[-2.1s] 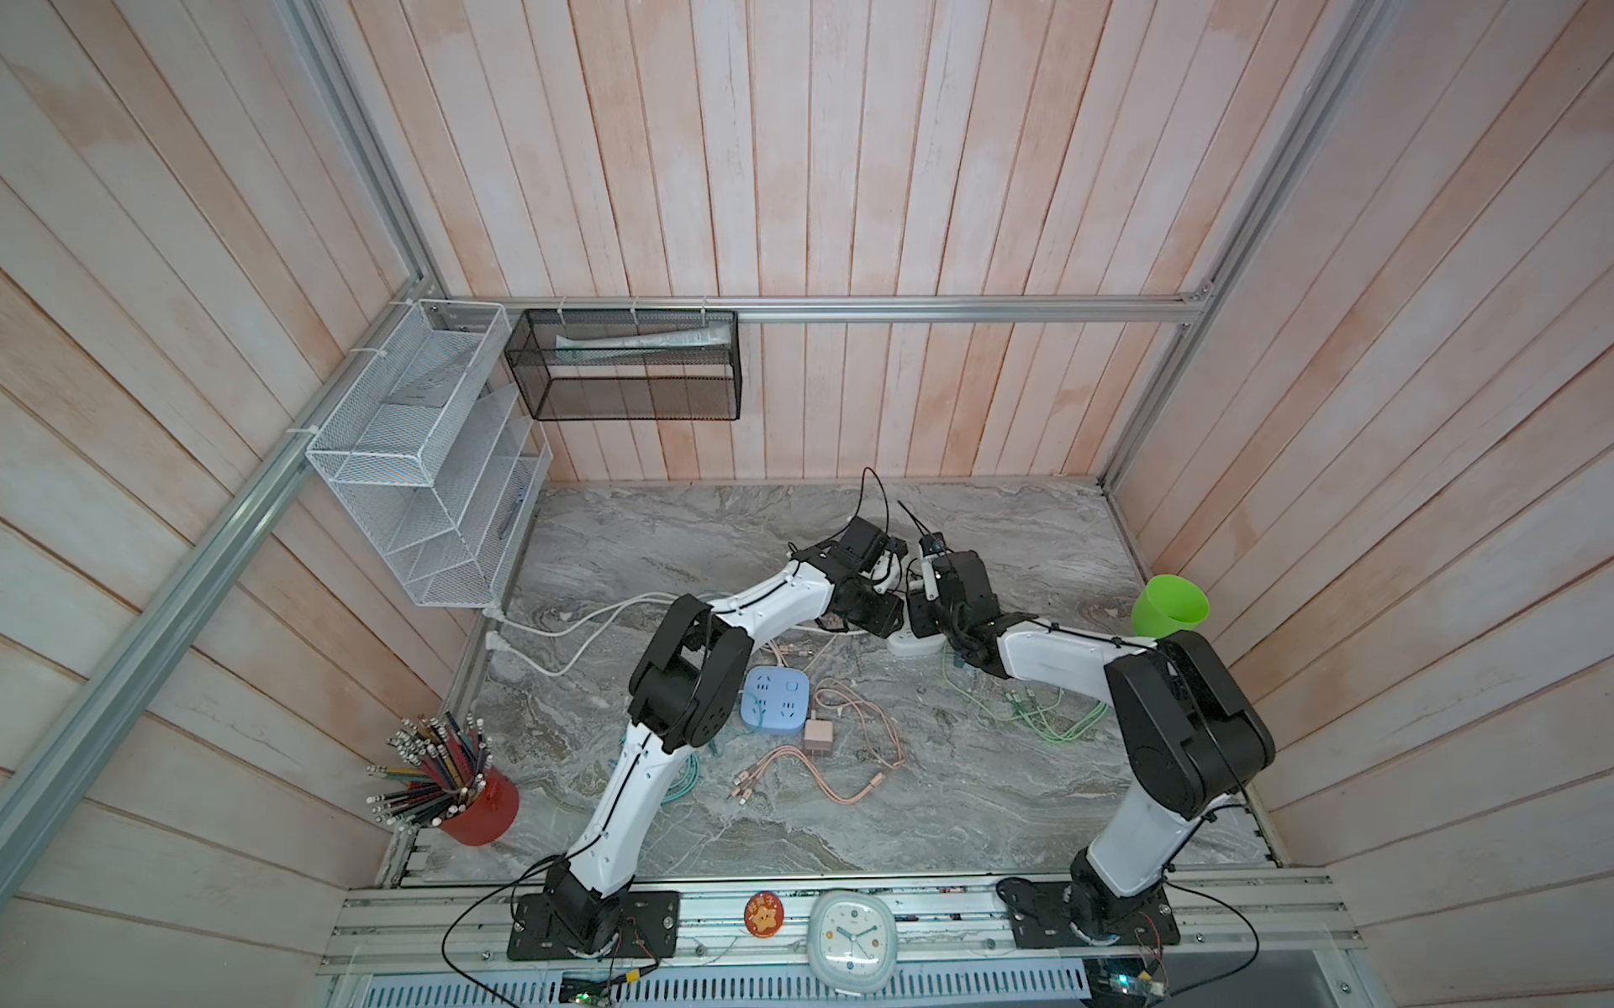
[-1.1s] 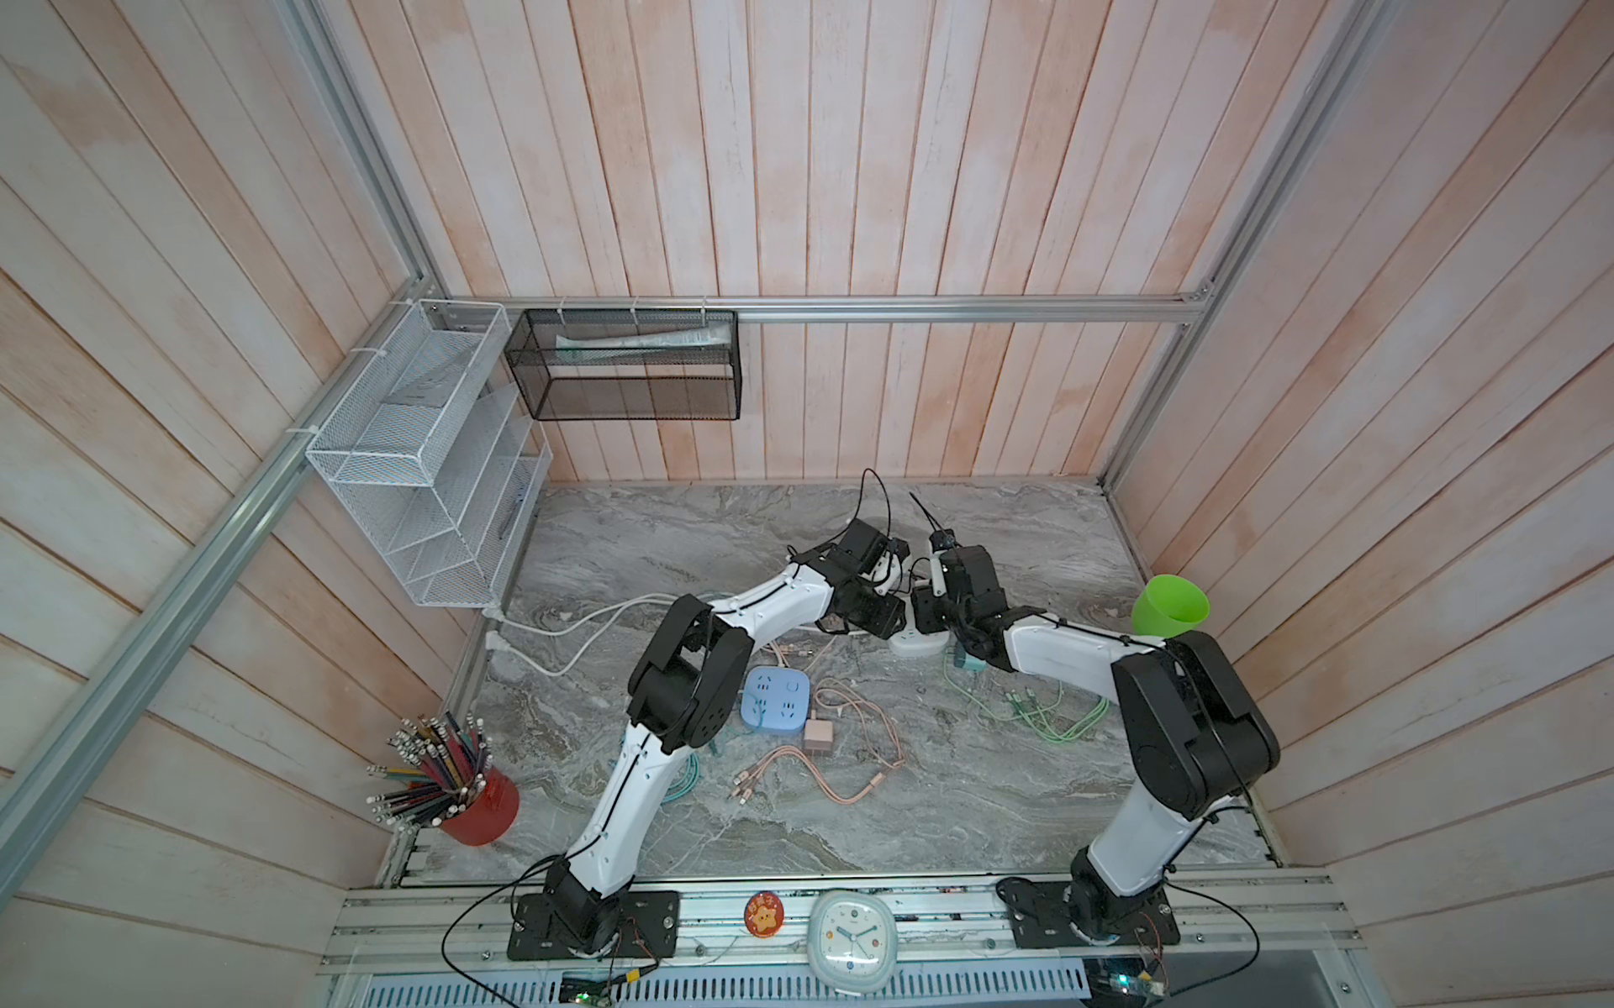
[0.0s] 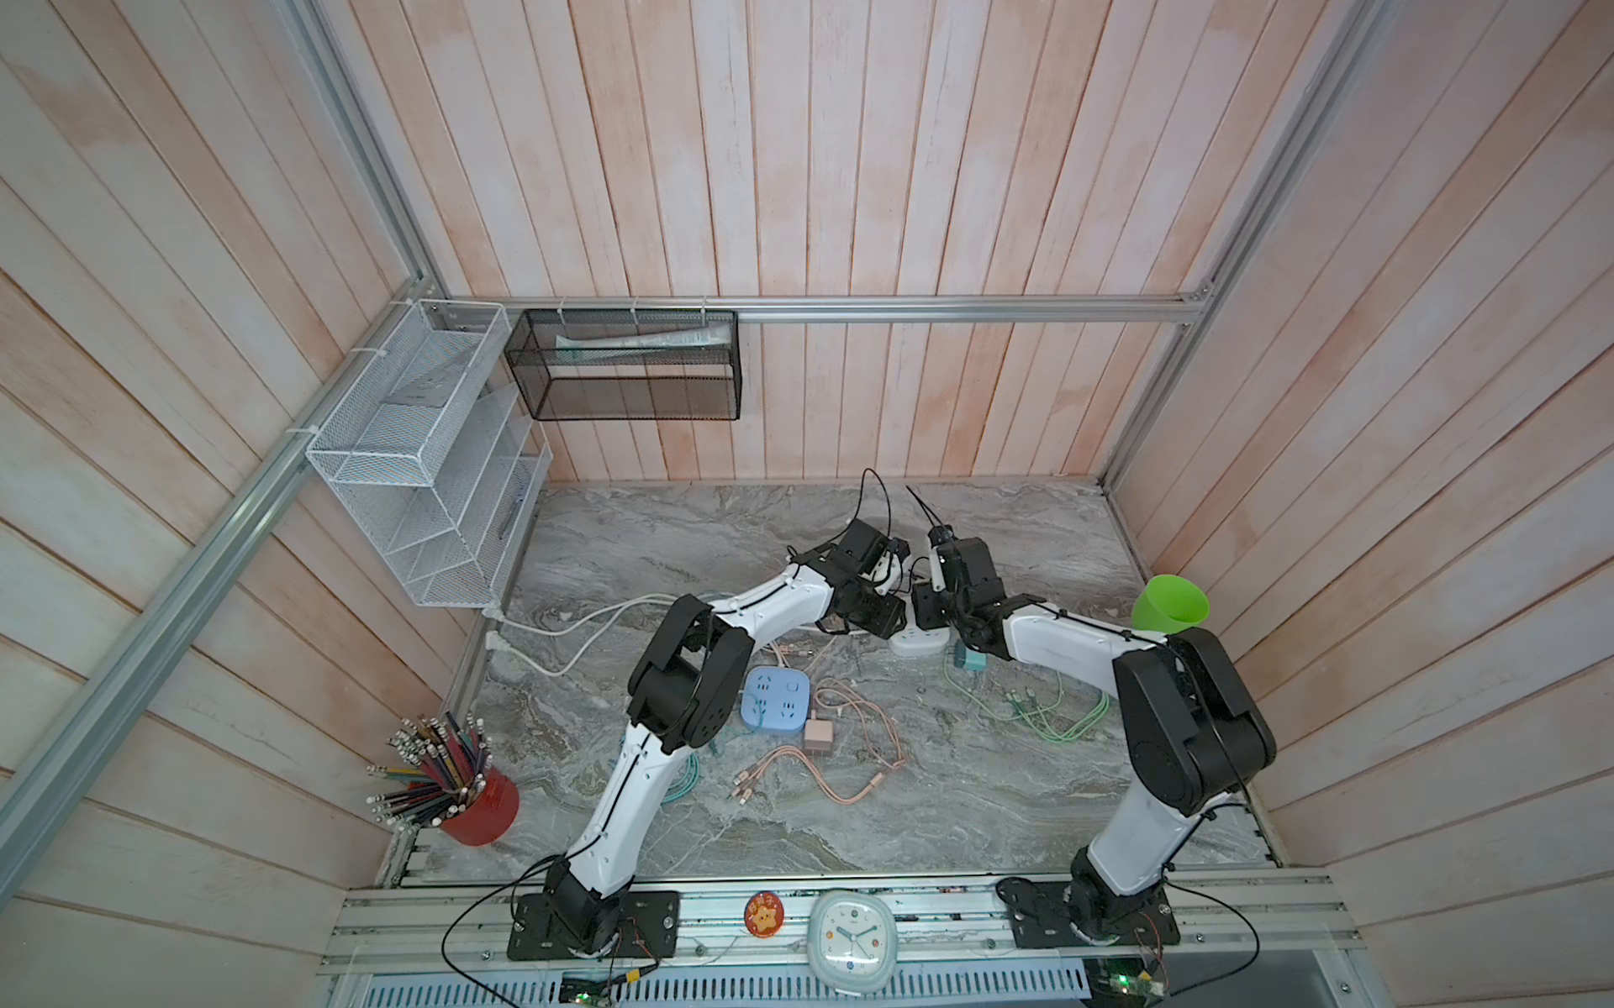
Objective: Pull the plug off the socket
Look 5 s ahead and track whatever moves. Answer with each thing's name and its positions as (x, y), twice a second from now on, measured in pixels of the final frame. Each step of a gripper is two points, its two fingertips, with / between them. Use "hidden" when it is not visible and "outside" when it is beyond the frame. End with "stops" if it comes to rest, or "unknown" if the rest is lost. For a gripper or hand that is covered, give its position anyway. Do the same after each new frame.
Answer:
white plug adapter: (925, 597) (925, 597) (923, 597) (928, 595) (936, 588) (952, 577) (965, 580) (962, 593) stops
right gripper: (920, 615)/(915, 590) (918, 615)/(913, 590) (916, 615)/(911, 592) (920, 610)/(915, 585) (929, 602)/(925, 576) (944, 589)/(942, 562) (957, 590)/(954, 565) stops

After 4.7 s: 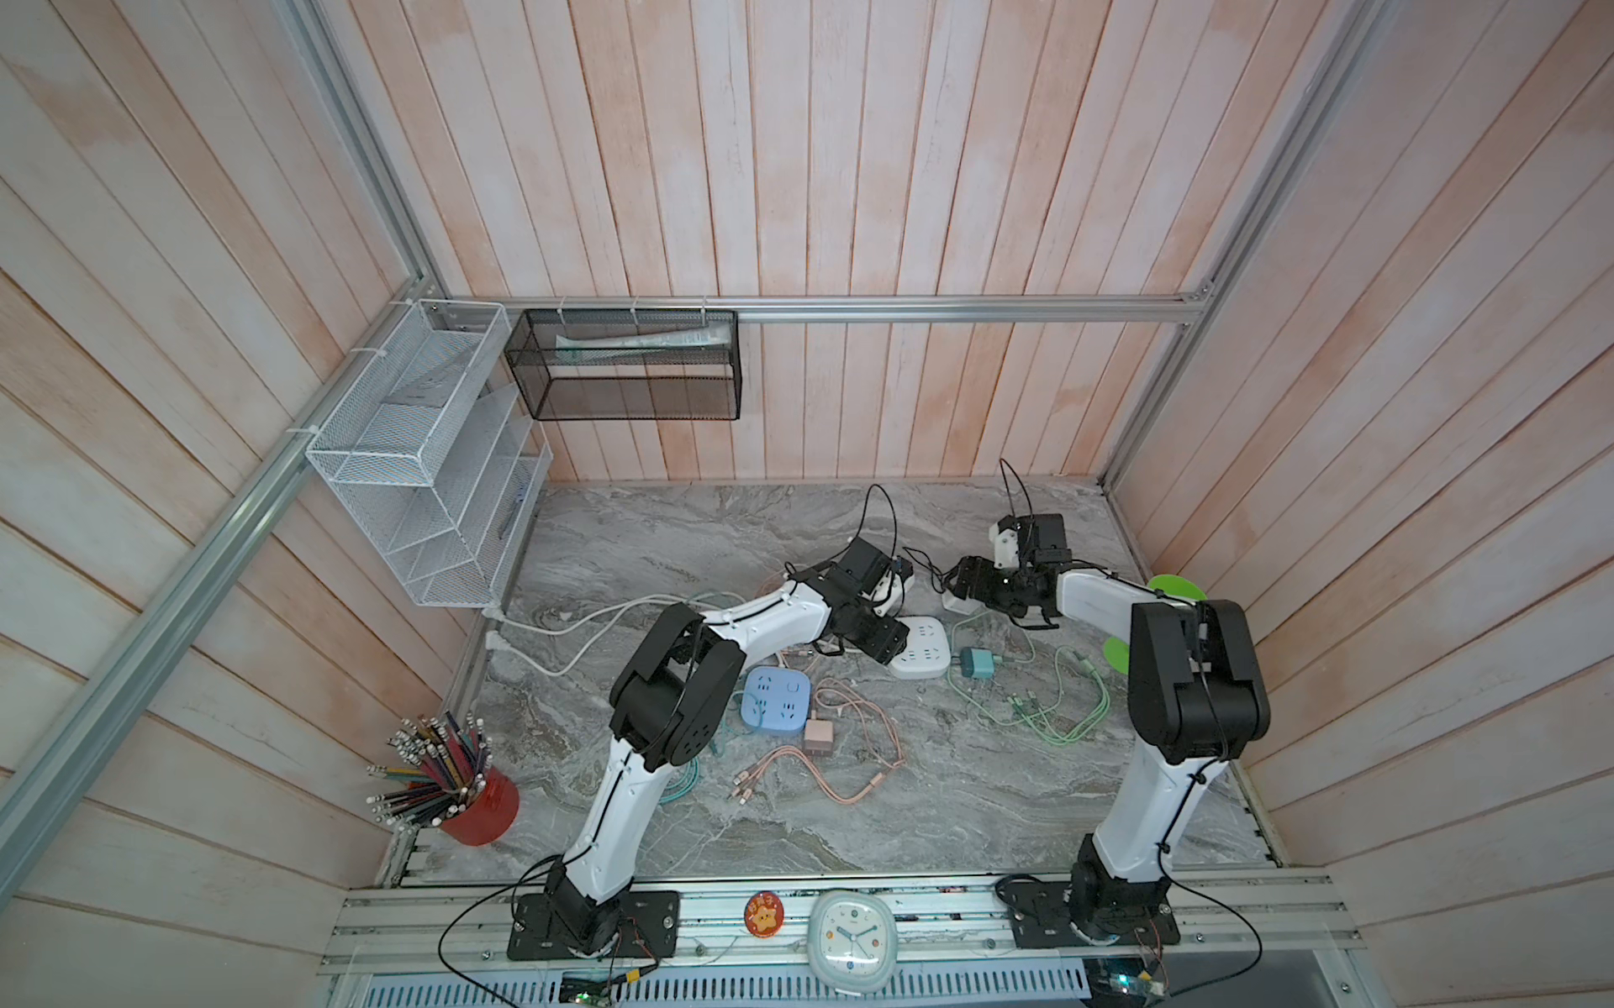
left gripper: (888, 663)/(910, 627) (890, 657)/(914, 622) (883, 654)/(906, 618) (867, 660)/(890, 625) (855, 670)/(877, 635) (846, 675)/(869, 643) (840, 675)/(863, 642) (843, 671)/(864, 635) (831, 662)/(851, 621) (774, 650)/(791, 602) (689, 657)/(693, 610)
right gripper: (961, 600)/(948, 577) (964, 591)/(952, 568) (970, 590)/(959, 568) (976, 585)/(965, 565) (974, 572)/(962, 555) (964, 563)/(951, 549) (959, 584)/(946, 566) (965, 577)/(952, 556) (982, 596)/(973, 564) (1008, 644)/(1010, 596) (1019, 658)/(1028, 607)

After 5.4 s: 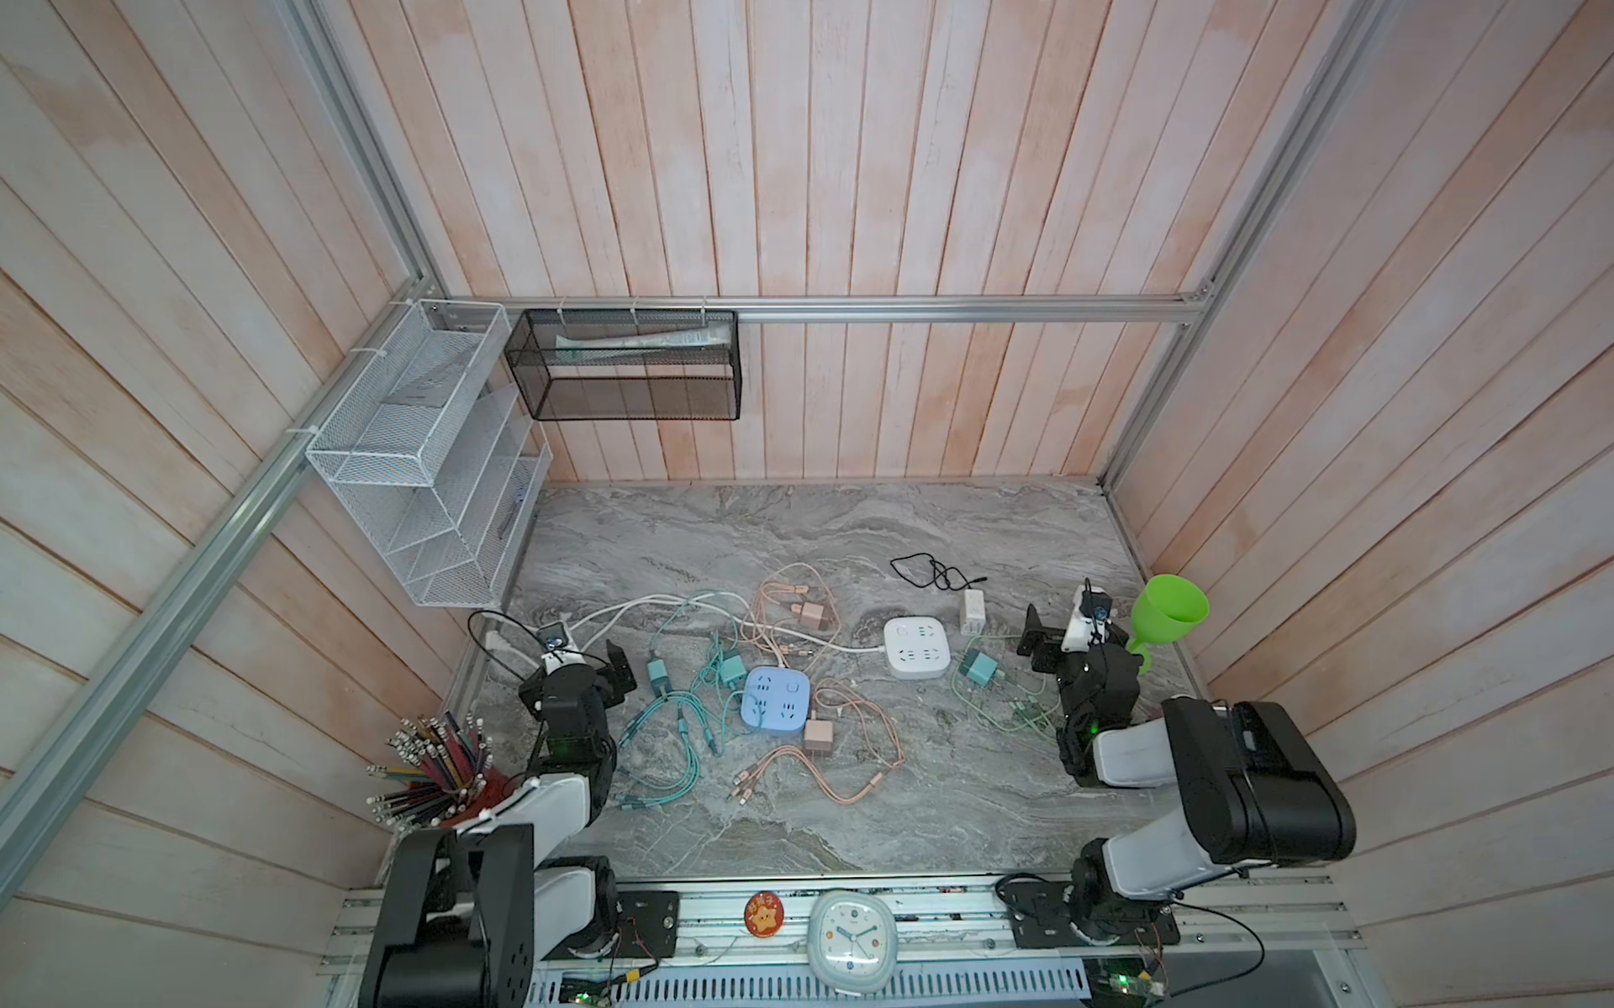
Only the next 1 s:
left gripper: (625, 680)/(610, 640) (634, 655)/(630, 613) (646, 645)/(651, 600)

